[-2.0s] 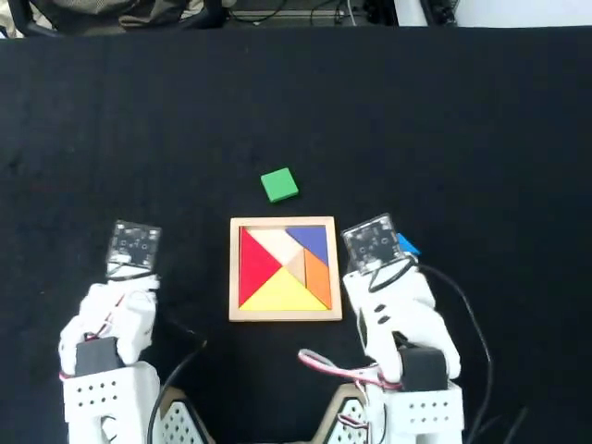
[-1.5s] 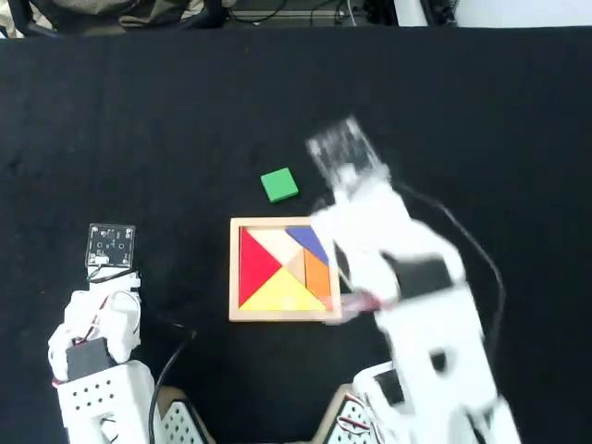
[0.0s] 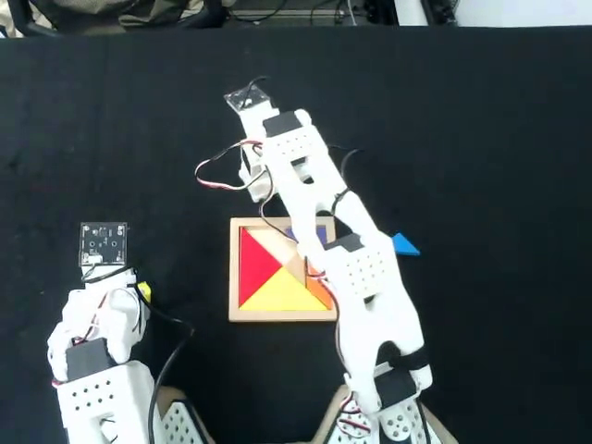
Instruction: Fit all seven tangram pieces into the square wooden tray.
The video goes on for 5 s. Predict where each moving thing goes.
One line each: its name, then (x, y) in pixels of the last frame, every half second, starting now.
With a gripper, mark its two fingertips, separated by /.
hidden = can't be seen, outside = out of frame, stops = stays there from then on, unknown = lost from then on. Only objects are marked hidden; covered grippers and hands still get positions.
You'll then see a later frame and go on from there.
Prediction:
green square piece: hidden (279, 185) (278, 187) (276, 188) (287, 218) (288, 242) (286, 249) (286, 249) (287, 249) (282, 245) (280, 244)
right gripper: (267, 191)/(301, 178) (265, 189)/(297, 178) (265, 190)/(292, 180) (263, 188)/(290, 178) (274, 221)/(300, 209) (277, 248)/(301, 232) (276, 255)/(300, 238) (276, 254)/(301, 238) (276, 253)/(301, 238) (269, 241)/(297, 228) (266, 238)/(292, 223)

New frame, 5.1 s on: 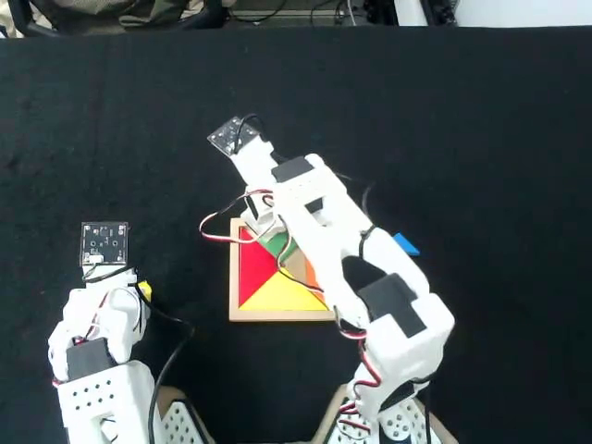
small blue triangle piece: (401, 246) (401, 246) (401, 246) (401, 246) (401, 246) (401, 246) (401, 246) hidden hidden (392, 254) (377, 248)
right gripper: (265, 238)/(291, 223) (272, 248)/(296, 231) (268, 239)/(293, 224) (307, 237)/(333, 224) (369, 240)/(390, 226) (390, 253)/(400, 230) (398, 258)/(403, 233) (397, 261)/(400, 236) (395, 263)/(396, 241) (394, 263)/(394, 243) (379, 255)/(380, 236)

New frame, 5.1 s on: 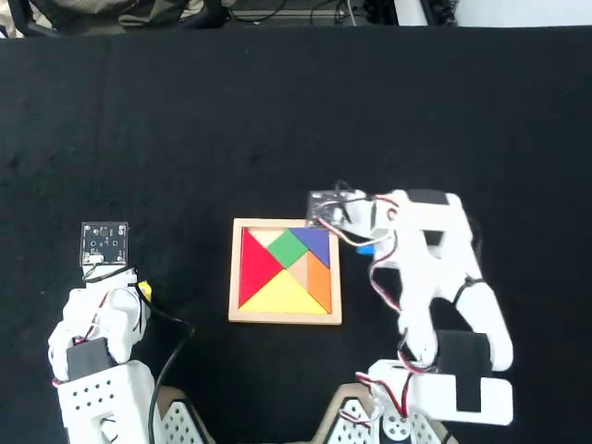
small blue triangle piece: (374, 247) hidden hidden hidden hidden hidden hidden (267, 233) stops
right gripper: (376, 253)/(376, 234) (318, 247)/(326, 231) (260, 240)/(275, 228) (259, 241)/(274, 229) (257, 243)/(273, 230) (259, 240)/(275, 228) (266, 237)/(283, 223) (270, 230)/(287, 218) (267, 226)/(284, 215) (267, 229)/(284, 217) (280, 223)/(297, 211)

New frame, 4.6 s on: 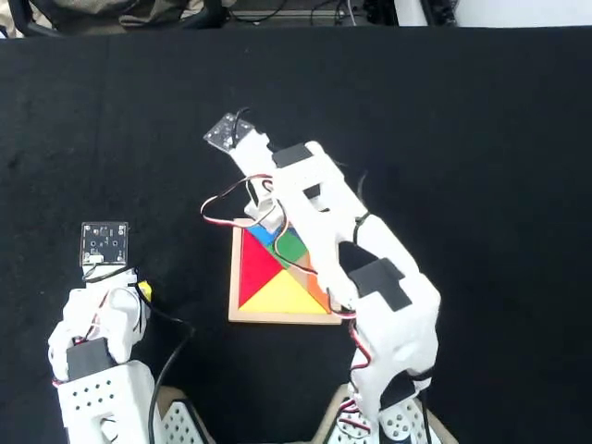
green square piece: (288, 249) (289, 251) (284, 251) (279, 251) (274, 251) (274, 251) (274, 251) (273, 251) (269, 244) (264, 233) (262, 231)
small blue triangle piece: (266, 235) (267, 237) (262, 237) (256, 238) (251, 239) (251, 239) (250, 239) (250, 239) (250, 229) (243, 220) (240, 218)
square wooden tangram tray: (285, 271) (286, 273) (282, 273) (279, 273) (276, 273) (276, 273) (275, 273) (275, 273) (267, 265) (261, 255) (259, 253)
left gripper: (120, 285)/(143, 282) (120, 285)/(143, 282) (141, 274)/(165, 271) (162, 264)/(187, 260) (183, 253)/(209, 249) (196, 244)/(219, 238) (205, 240)/(226, 235) (210, 244)/(229, 241) (211, 226)/(229, 225) (204, 216)/(224, 215) (168, 209)/(187, 206)
right gripper: (267, 229)/(284, 217) (283, 221)/(300, 209) (296, 228)/(313, 217) (309, 236)/(326, 224) (322, 243)/(339, 232) (323, 245)/(340, 234) (323, 247)/(340, 236) (321, 250)/(338, 238) (317, 251)/(334, 239) (313, 240)/(330, 228) (332, 219)/(349, 211)

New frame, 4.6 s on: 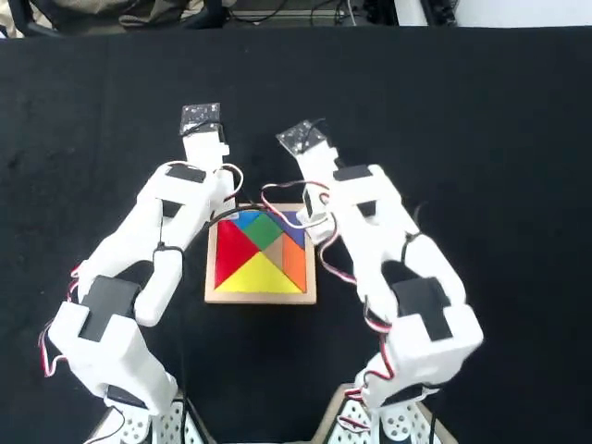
left gripper: (203, 216)/(223, 214) (159, 207)/(178, 204) (116, 198)/(133, 194) (99, 208)/(115, 203) (118, 240)/(132, 236) (130, 266)/(143, 265) (142, 292)/(154, 293) stops
right gripper: (312, 237)/(329, 226) (337, 215)/(354, 207) (362, 193)/(378, 188) (385, 195)/(399, 193) (393, 233)/(404, 232) (384, 268)/(394, 268) (376, 303)/(385, 303) stops

